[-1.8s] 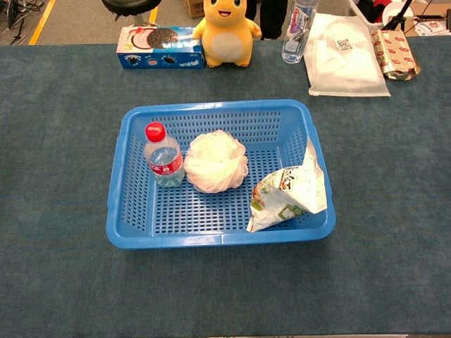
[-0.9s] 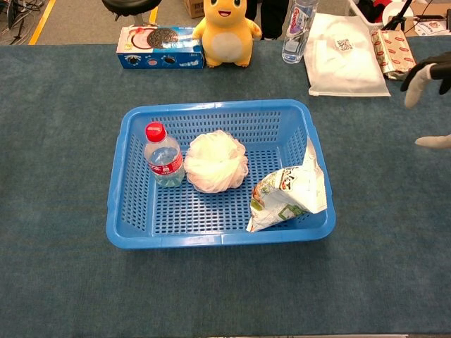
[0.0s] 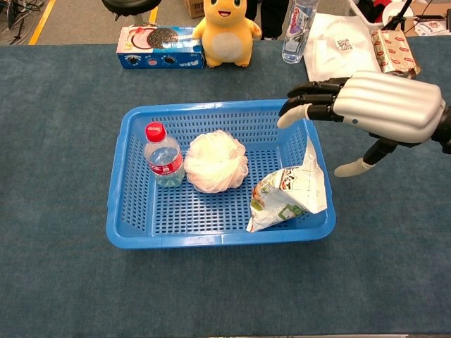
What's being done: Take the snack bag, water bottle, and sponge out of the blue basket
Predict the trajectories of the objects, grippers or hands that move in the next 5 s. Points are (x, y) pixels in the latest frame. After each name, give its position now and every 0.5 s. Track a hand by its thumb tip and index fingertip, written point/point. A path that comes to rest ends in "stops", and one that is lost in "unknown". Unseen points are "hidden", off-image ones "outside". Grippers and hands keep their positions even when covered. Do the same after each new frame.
white and green snack bag: (290, 192) (285, 194) (279, 185) (278, 168) (283, 131) (305, 83) (381, 101) (437, 187) (437, 251) (427, 266) (428, 266)
left robot hand: outside outside outside outside outside outside outside outside (35, 116)/(45, 91) (59, 125)/(74, 91) (87, 141)/(111, 97)
right robot hand: (337, 173)/(280, 125) (319, 188)/(257, 148) (310, 184)/(288, 156) (300, 174)/(308, 152) (291, 144)/(313, 114) (308, 99)/(345, 54) (383, 112)/(417, 72) (439, 166)/(445, 125) (450, 142)/(423, 81) (450, 105)/(408, 30) (450, 99)/(411, 21)

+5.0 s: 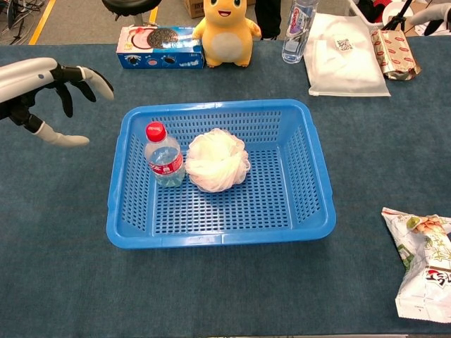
clear bottle with red cap: (164, 156) (164, 156) (164, 156) (164, 156) (164, 157) (163, 159) (163, 159) (162, 160) (162, 161) (170, 154) (165, 132)
left robot hand: (87, 141)/(111, 97) (100, 145)/(128, 99) (121, 149)/(152, 104) (142, 152)/(172, 114) (145, 155)/(170, 125) (146, 155)/(165, 131) (150, 156)/(169, 132) (152, 154)/(165, 133) (154, 156)/(162, 136) (160, 149)/(168, 127) (156, 127)/(164, 105)
right robot hand: (450, 99)/(411, 21) (450, 101)/(413, 25) (450, 103)/(415, 28) (450, 105)/(419, 29) (450, 107)/(422, 31) (450, 109)/(421, 35) (450, 111)/(425, 35) (450, 111)/(427, 35) (450, 111)/(428, 37) (450, 109)/(430, 33) (450, 105)/(435, 28)

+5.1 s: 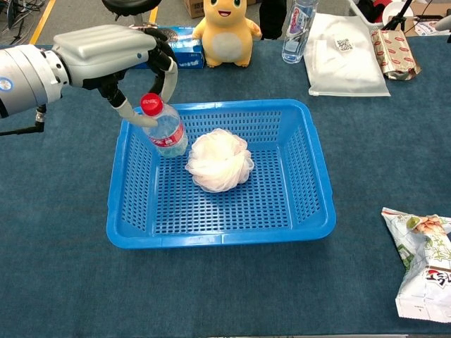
clear bottle with red cap: (164, 127) (146, 101) (127, 68) (90, 83) (55, 106) (42, 111) stops
left robot hand: (156, 123)/(163, 101) (140, 99)/(150, 74) (123, 70)/(130, 44) (88, 84)/(94, 61) (49, 104)/(55, 84) (63, 97)/(84, 47) (108, 102)/(133, 53) (132, 138)/(162, 91) (153, 164)/(187, 117) (172, 175)/(207, 130) (185, 180)/(219, 139)
right robot hand: (450, 104)/(436, 27) (450, 106)/(434, 30) (450, 109)/(431, 34) (450, 115)/(433, 41) (450, 122)/(430, 49) (450, 122)/(427, 50) (450, 100)/(426, 27) (450, 81)/(421, 9) (450, 76)/(427, 5) outside outside

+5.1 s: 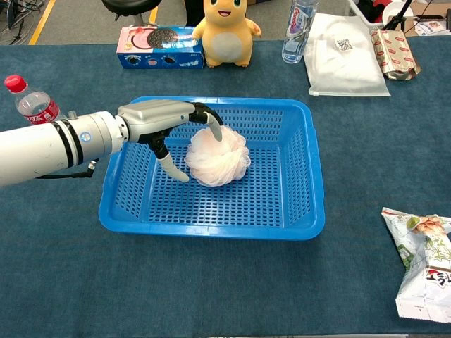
pale pink mesh bath sponge: (217, 156) (219, 156) (218, 156) (214, 165) (205, 175) (197, 174) (197, 162) (187, 125) (151, 90) (131, 83) (109, 74)
left robot hand: (187, 180)/(220, 139) (199, 180)/(230, 142) (206, 181)/(243, 145) (211, 185)/(237, 151) (210, 185)/(224, 159) (213, 168)/(210, 158) (212, 150)/(200, 144) (202, 113)/(188, 107) (160, 70)/(146, 66) (125, 57)/(113, 58) (118, 57)/(108, 56)

